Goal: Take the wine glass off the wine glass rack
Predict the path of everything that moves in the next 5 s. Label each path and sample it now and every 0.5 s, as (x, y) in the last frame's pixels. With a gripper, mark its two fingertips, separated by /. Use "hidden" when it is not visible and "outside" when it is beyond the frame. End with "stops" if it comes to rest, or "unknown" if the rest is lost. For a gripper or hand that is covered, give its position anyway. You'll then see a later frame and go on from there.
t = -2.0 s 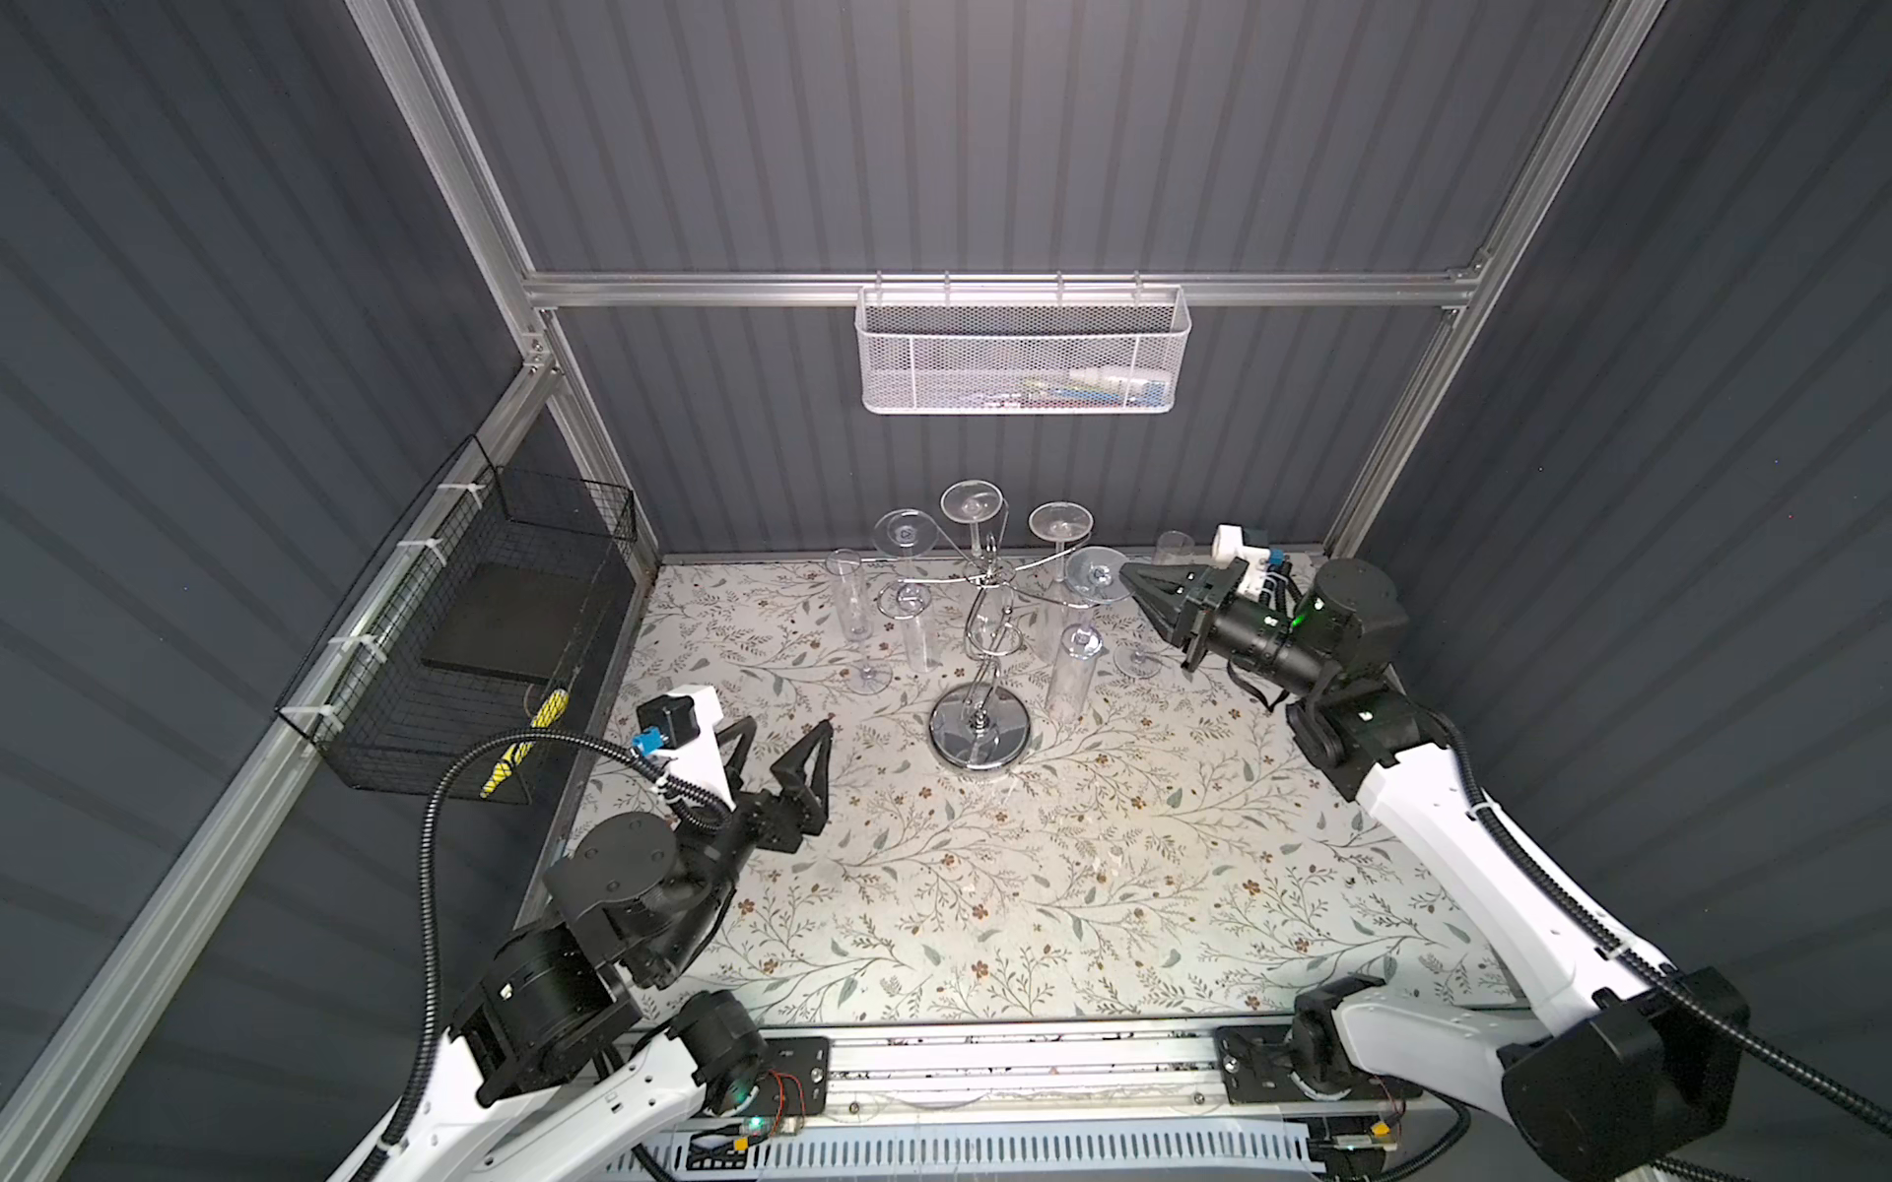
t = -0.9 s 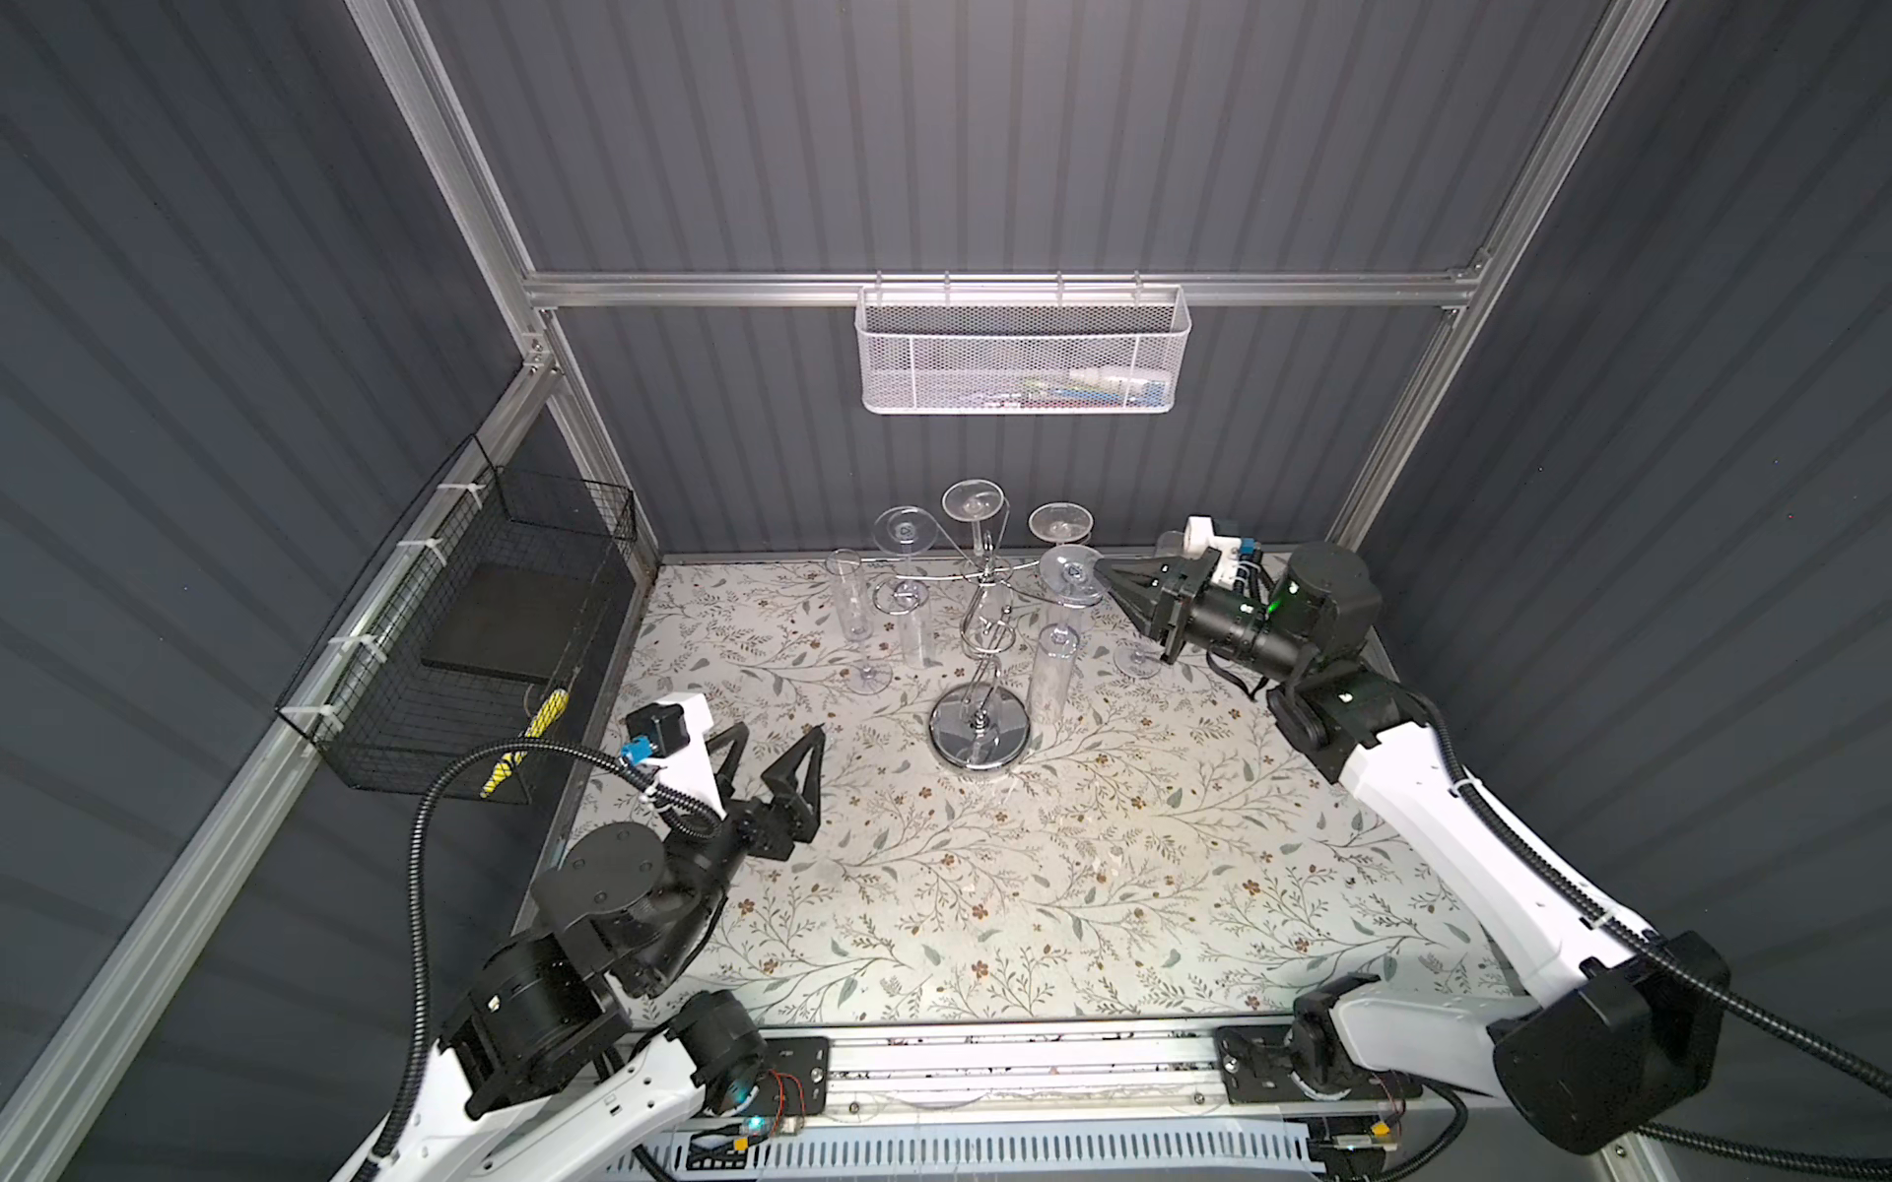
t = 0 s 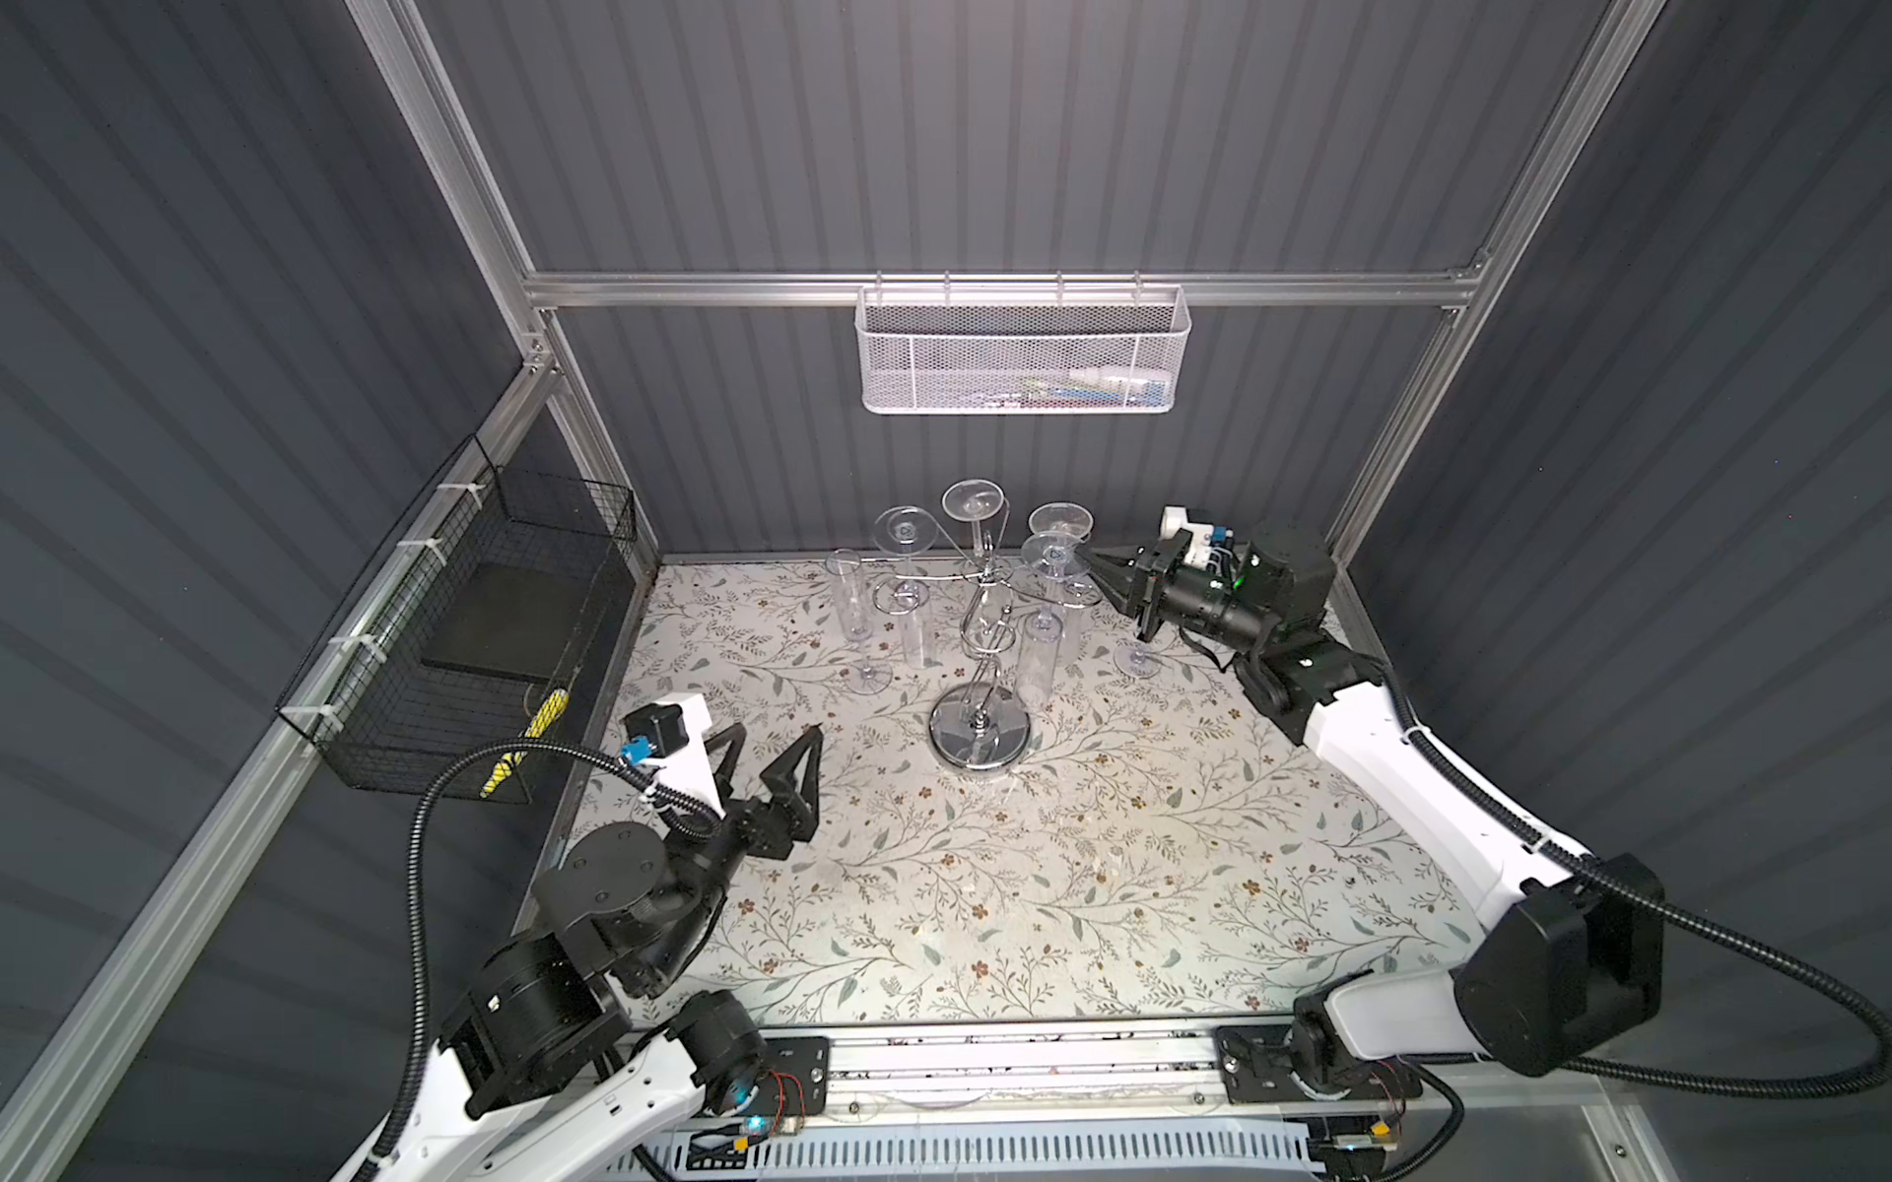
clear straight champagne flute: (1041, 626) (1073, 618) (1123, 637) (1166, 666) (1203, 685) (1218, 665) (1213, 611) (1201, 563) (1137, 552) (1114, 543) (1110, 541)
robot's left gripper: (750, 728)/(823, 733) (748, 730)/(821, 734) (752, 728)/(825, 733) (777, 713)/(849, 718) (802, 687)/(872, 694) (849, 658)/(917, 669) (953, 620)/(1016, 641) (1044, 616)/(1096, 635) (1110, 636)/(1142, 642) (1130, 652)/(1141, 654) (1132, 657)/(1134, 658)
robot's right gripper: (1078, 550)/(1077, 554) (1110, 534)/(1109, 539) (1173, 562)/(1171, 567) (1214, 597)/(1213, 602) (1237, 630)/(1236, 634) (1270, 630)/(1272, 633) (1266, 629)/(1269, 627) (1194, 684)/(1196, 677) (1138, 726)/(1139, 718) (1118, 720)/(1120, 712) (1120, 724)/(1121, 716)

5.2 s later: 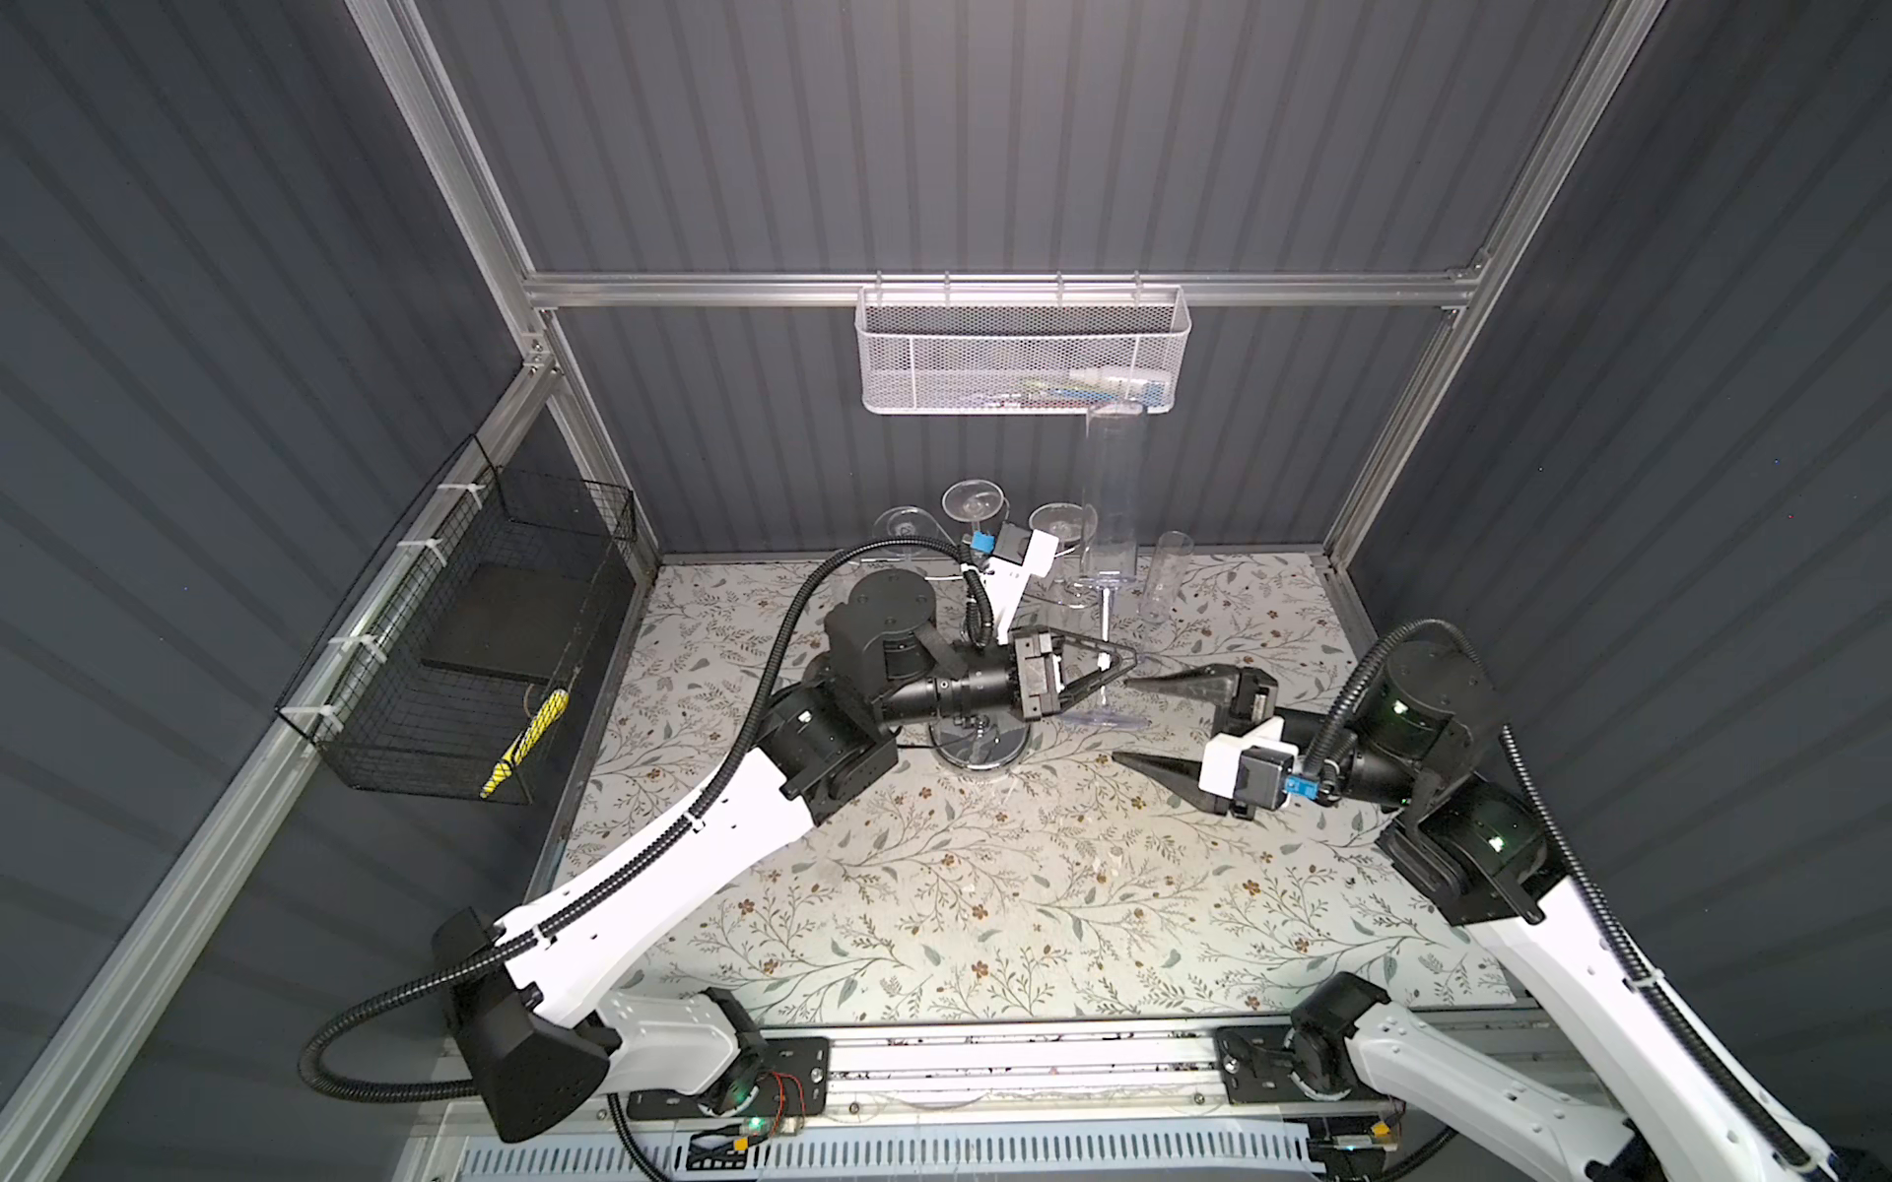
clear straight champagne flute: (1109, 541) (1047, 503) (1067, 503) (1095, 512) (1106, 518) (1115, 523) (1153, 555) (1205, 619) (1242, 655) (1242, 635) (1233, 619)
robot's left gripper: (1131, 658)/(1134, 658) (1061, 624)/(1065, 626) (1021, 607)/(1026, 613) (1025, 609)/(1029, 615) (1033, 616)/(1037, 622) (1034, 614)/(1039, 620) (1005, 580)/(1050, 639) (907, 600)/(966, 656) (876, 618)/(938, 662) (841, 612)/(909, 639) (857, 599)/(925, 620)
robot's right gripper: (1114, 753)/(1126, 682) (1138, 630)/(1205, 537) (1117, 501)/(1149, 448) (1072, 520)/(1097, 477) (1070, 519)/(1093, 482) (1072, 512)/(1088, 489) (1095, 526)/(1113, 499) (1192, 600)/(1225, 574) (1235, 625)/(1275, 620) (1243, 592)/(1278, 592) (1221, 562)/(1253, 561)

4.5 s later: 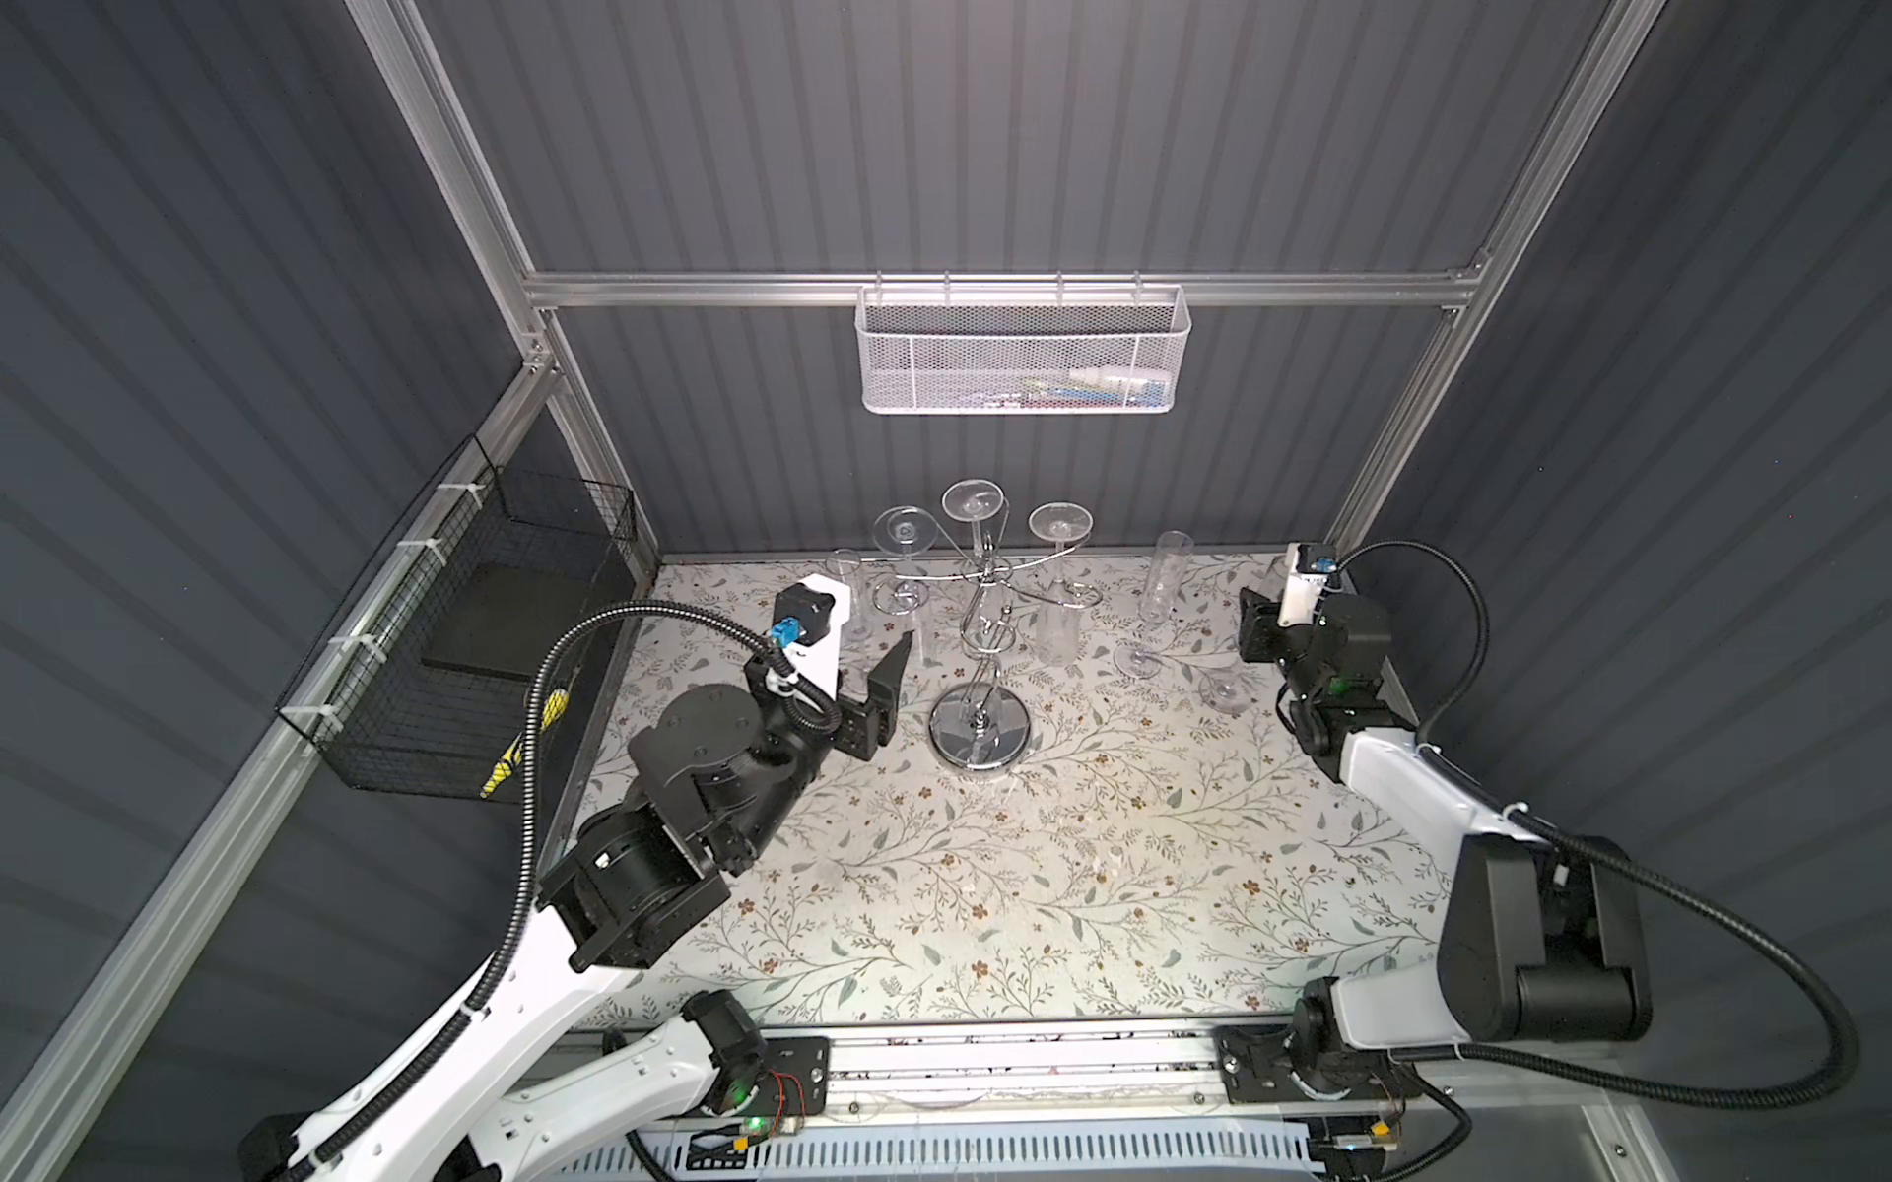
robot's left gripper: (841, 612)/(909, 639) (857, 599)/(925, 620) (864, 595)/(932, 618) (865, 597)/(933, 620) (821, 606)/(896, 627) (793, 643)/(869, 669) (828, 669)/(897, 699) (834, 678)/(902, 705) (841, 685)/(907, 708) stops
robot's right gripper: (1243, 592)/(1278, 592) (1221, 562)/(1253, 561) (1216, 566)/(1248, 564) (1197, 572)/(1264, 568) (1251, 523)/(1330, 528) (1247, 544)/(1323, 560) (1146, 544)/(1199, 563) (1117, 521)/(1156, 544) (1093, 491)/(1120, 514) (1073, 488)/(1091, 510) (1051, 496)/(1065, 515)

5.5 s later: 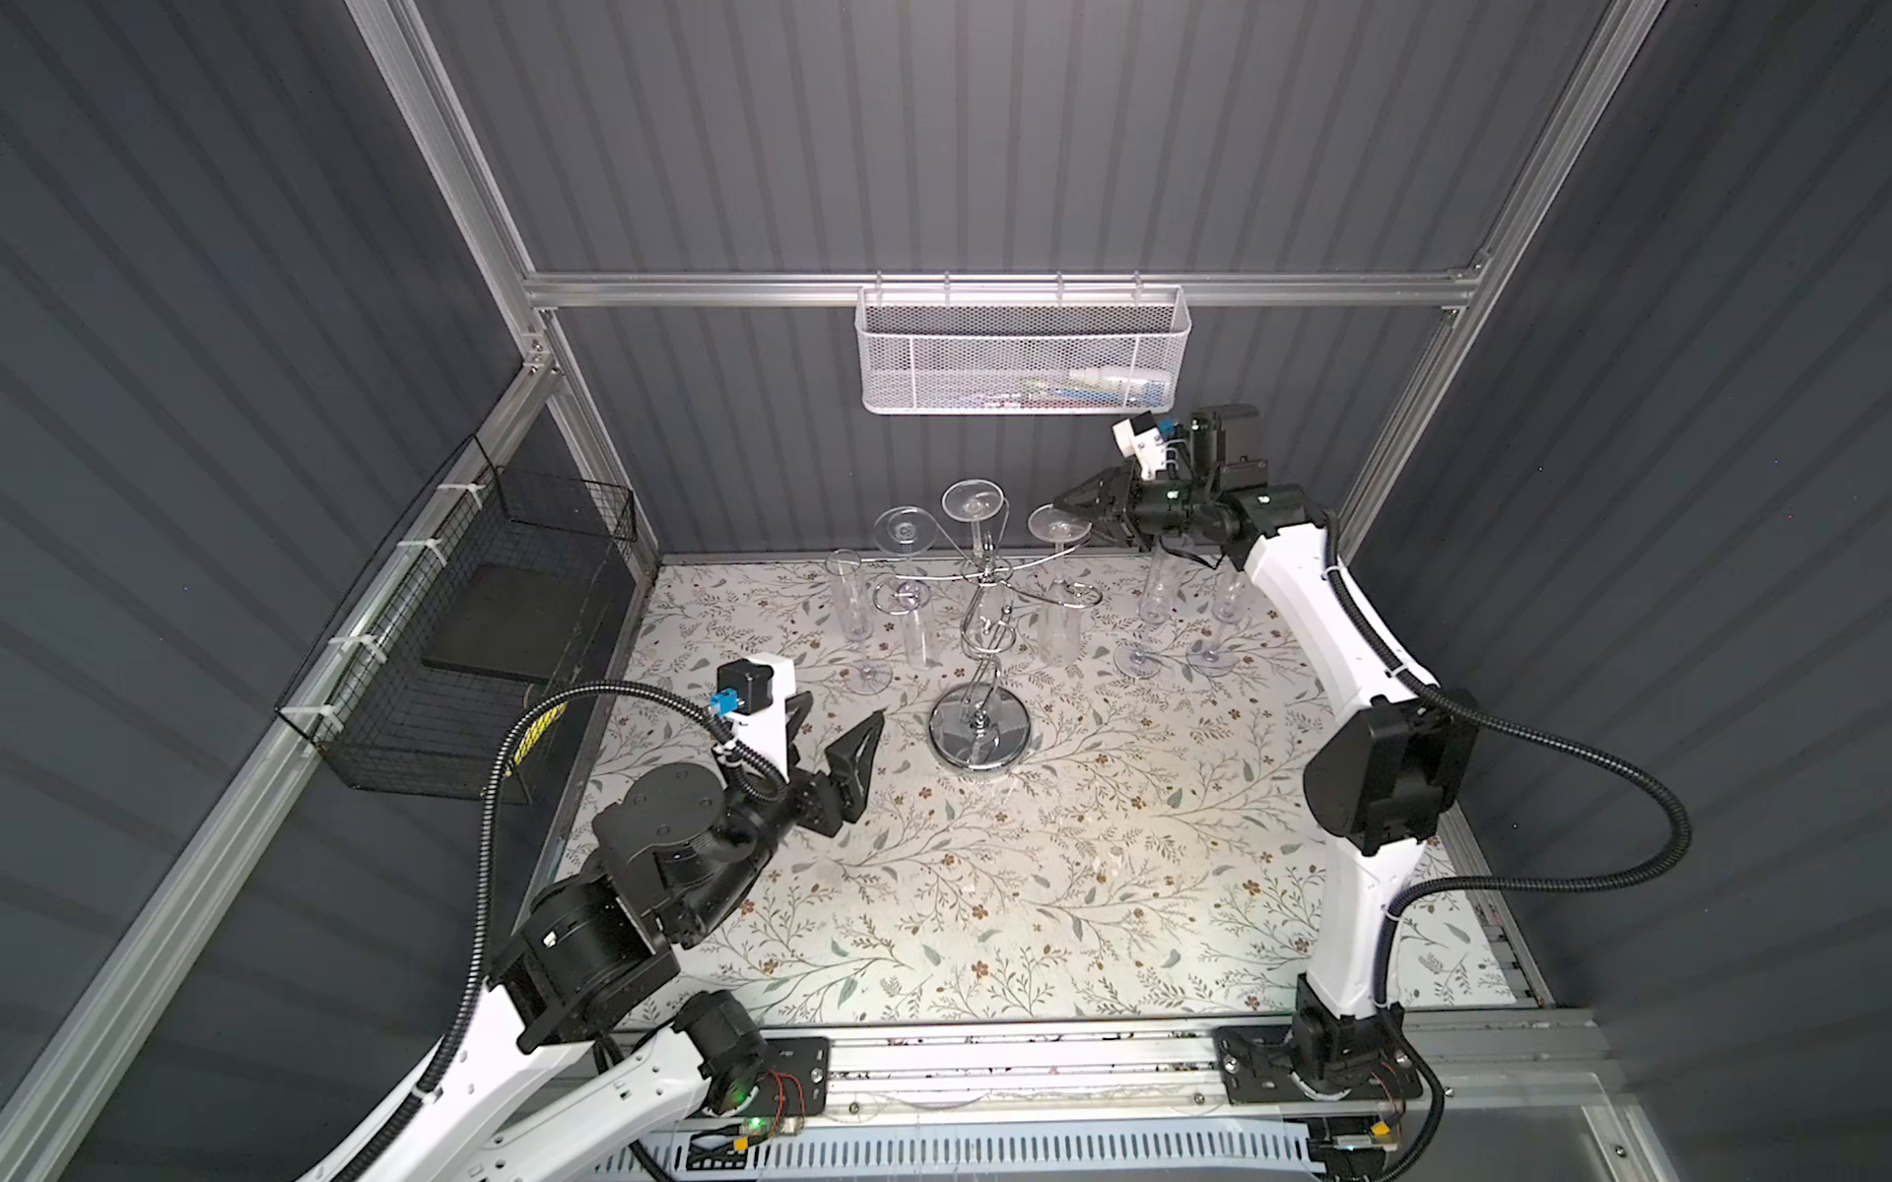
clear tulip-shaped wine glass: (1055, 585) (1055, 585) (1065, 583) (1071, 580) (1077, 574) (1077, 574) (1053, 570) (1032, 556) (1077, 517) (1143, 493) (1188, 520)
robot's left gripper: (818, 698)/(885, 718) (818, 701)/(885, 722) (818, 702)/(883, 722) (816, 703)/(882, 722) (804, 706)/(870, 724) (806, 706)/(873, 724) (806, 706)/(872, 723) (801, 708)/(868, 725) (806, 702)/(872, 720) (880, 669)/(939, 687) (976, 625)/(1019, 625)
robot's right gripper: (1053, 503)/(1061, 514) (1055, 508)/(1059, 513) (1056, 502)/(1058, 505) (1071, 492)/(1072, 496) (1085, 488)/(1085, 493) (1087, 487)/(1087, 491) (1058, 492)/(1059, 497) (1030, 475)/(1030, 480) (1077, 431)/(1078, 435) (1157, 389)/(1157, 392) (1206, 497)/(1208, 496)

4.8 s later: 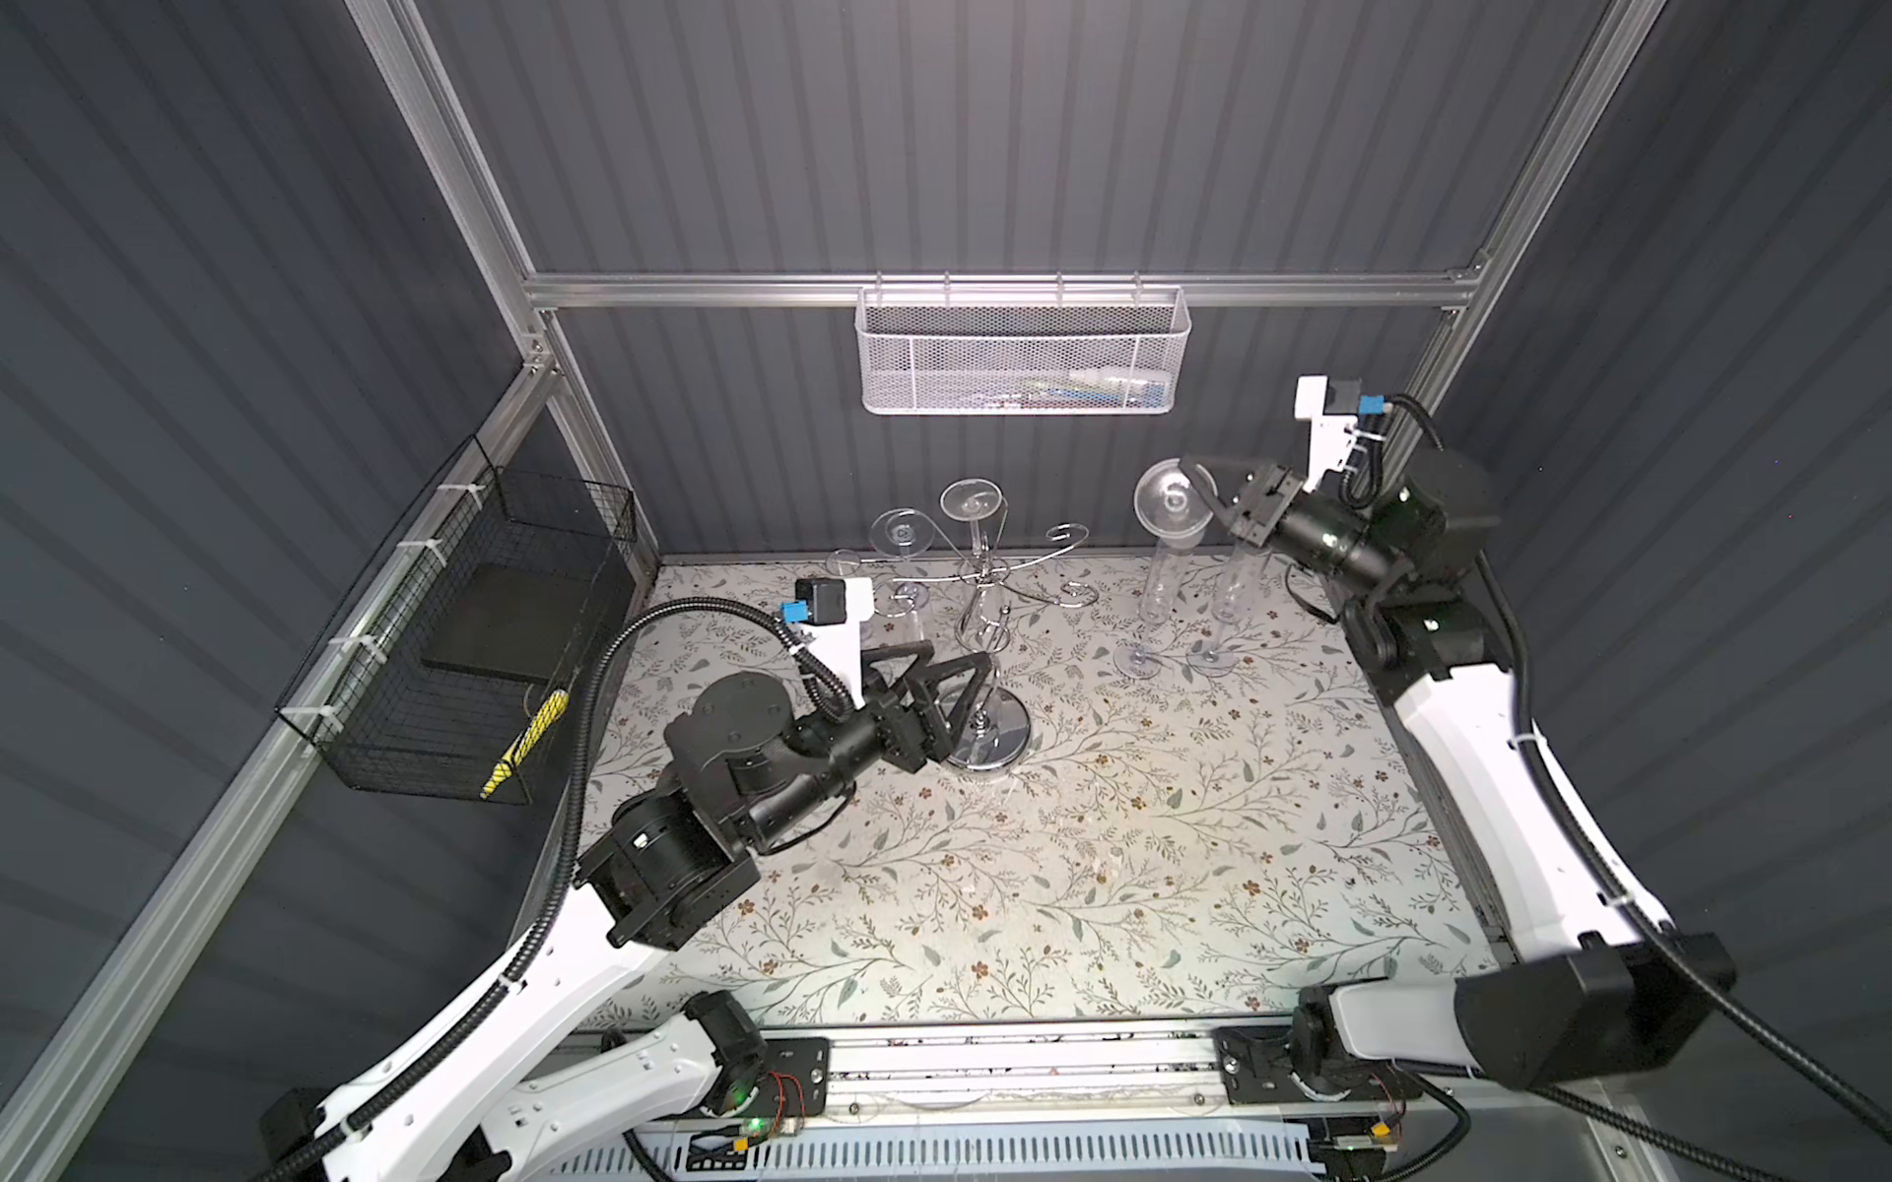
clear tulip-shaped wine glass: (1177, 502) (1206, 547) (1151, 540) (1124, 538) (1120, 536) (1078, 521) (1015, 501) (1042, 552) (1064, 564) (1067, 567) (1085, 573)
robot's left gripper: (935, 647)/(988, 660) (1054, 618)/(1077, 595) (1137, 609)/(1137, 573) (1156, 606)/(1154, 589) (1162, 595)/(1160, 591) (1150, 604)/(1151, 602) (1020, 569)/(1026, 574) (1028, 611)/(1034, 617) (1035, 626)/(1041, 633) (1035, 630)/(1041, 636) (1007, 611)/(1051, 662)
robot's right gripper: (1182, 459)/(1184, 459) (1224, 551)/(1225, 546) (1187, 629)/(1186, 620) (1164, 655)/(1164, 645) (1160, 667)/(1159, 657) (1183, 687)/(1211, 561) (1232, 562)/(1268, 493) (1138, 553)/(1148, 494) (1052, 543)/(1064, 502) (1050, 537)/(1060, 503) (1069, 550)/(1082, 512)

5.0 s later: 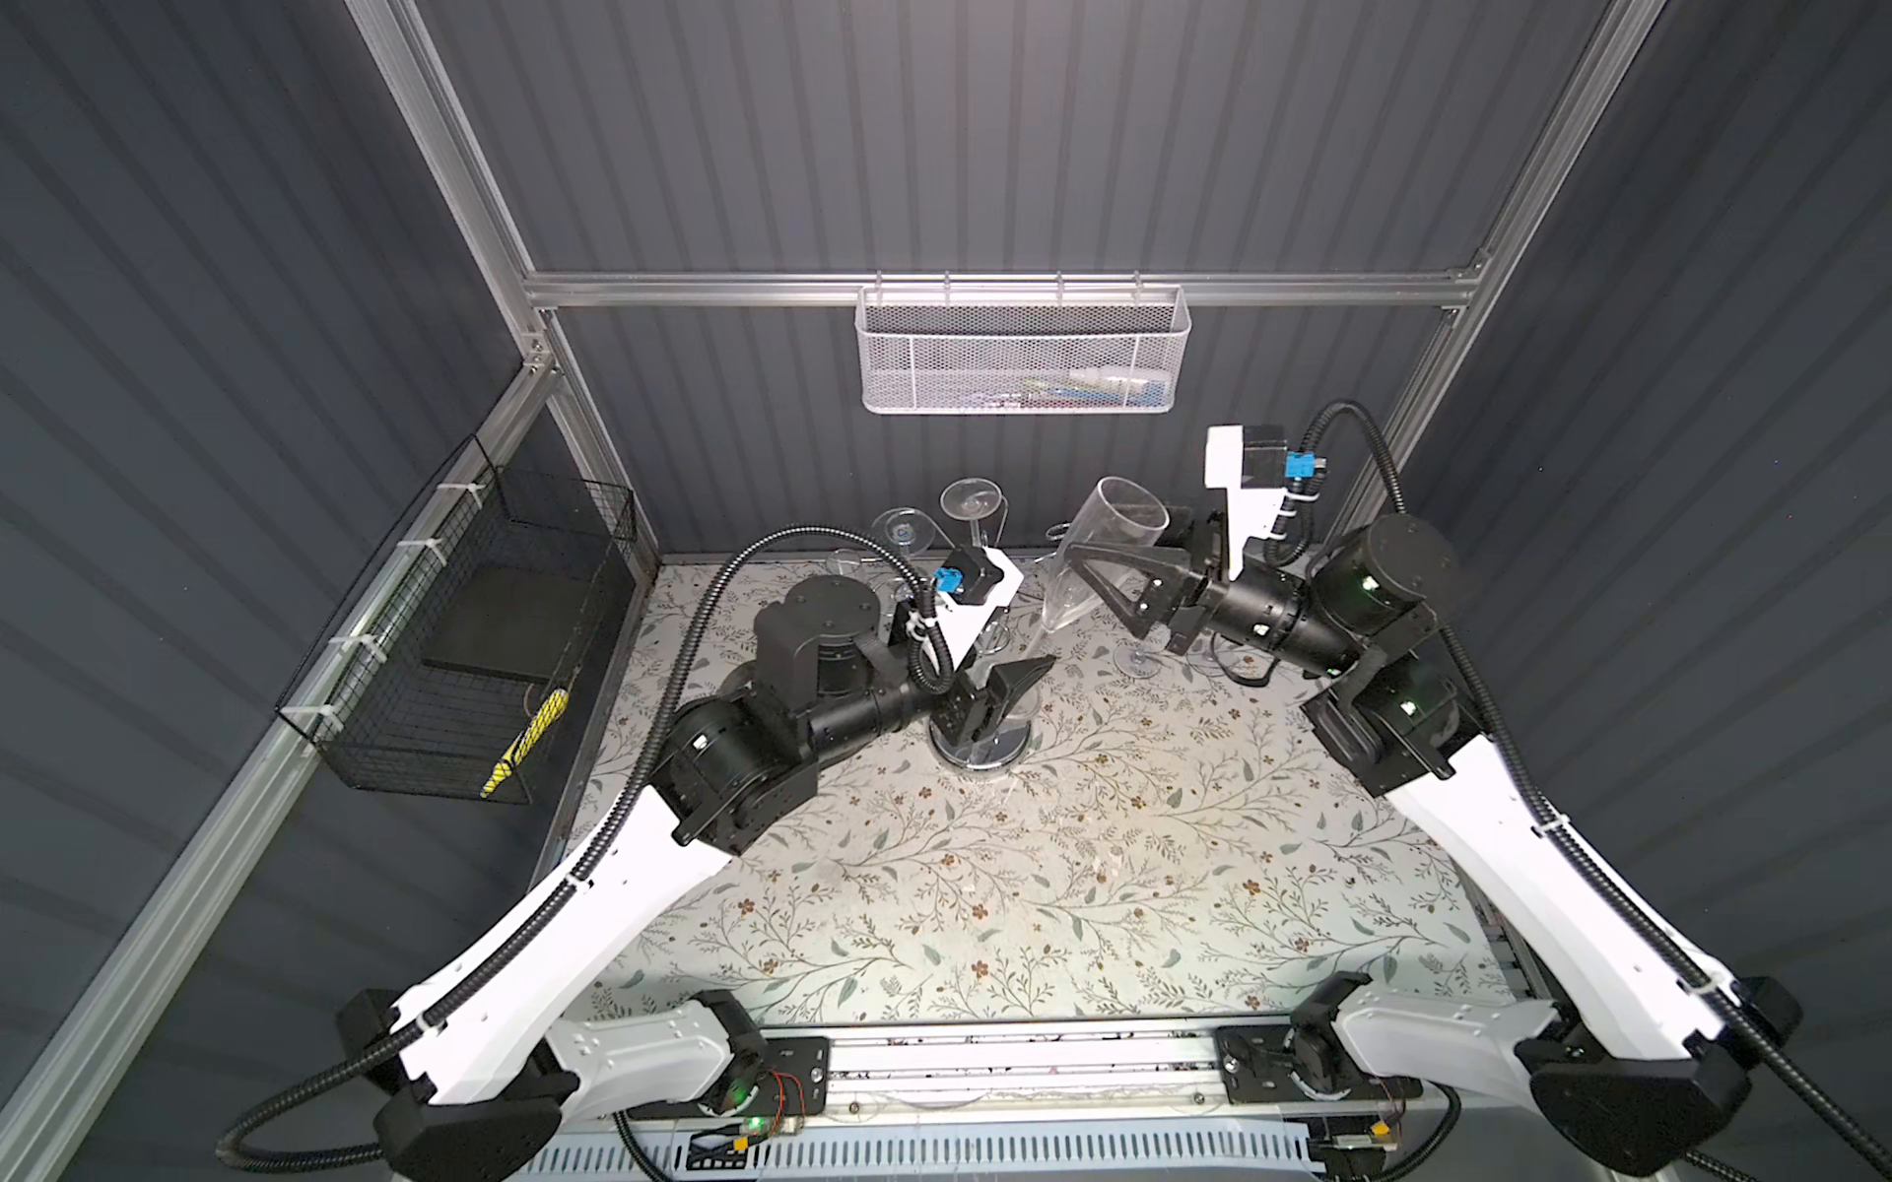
clear tulip-shaped wine glass: (1085, 573) (1176, 642) (1192, 687) (1168, 676) (1141, 647) (1128, 635) stops
robot's left gripper: (1007, 611)/(1051, 662) (925, 623)/(981, 669) (872, 622)/(935, 654) (853, 622)/(916, 647) (853, 625)/(916, 649) (858, 624)/(921, 647) (844, 624)/(907, 647) (830, 625)/(896, 647) (842, 619)/(912, 648) (807, 553)/(876, 565) (807, 516)/(845, 498)
robot's right gripper: (1069, 550)/(1082, 512) (1164, 615)/(1191, 573) (1171, 659)/(1213, 637) (1133, 635)/(1171, 619) (1107, 602)/(1143, 588) (1080, 592)/(1113, 579) (1068, 594)/(1102, 581) (1055, 598)/(1114, 578) (1074, 582)/(1138, 561) (1152, 595)/(1229, 576) (1234, 656)/(1318, 654)

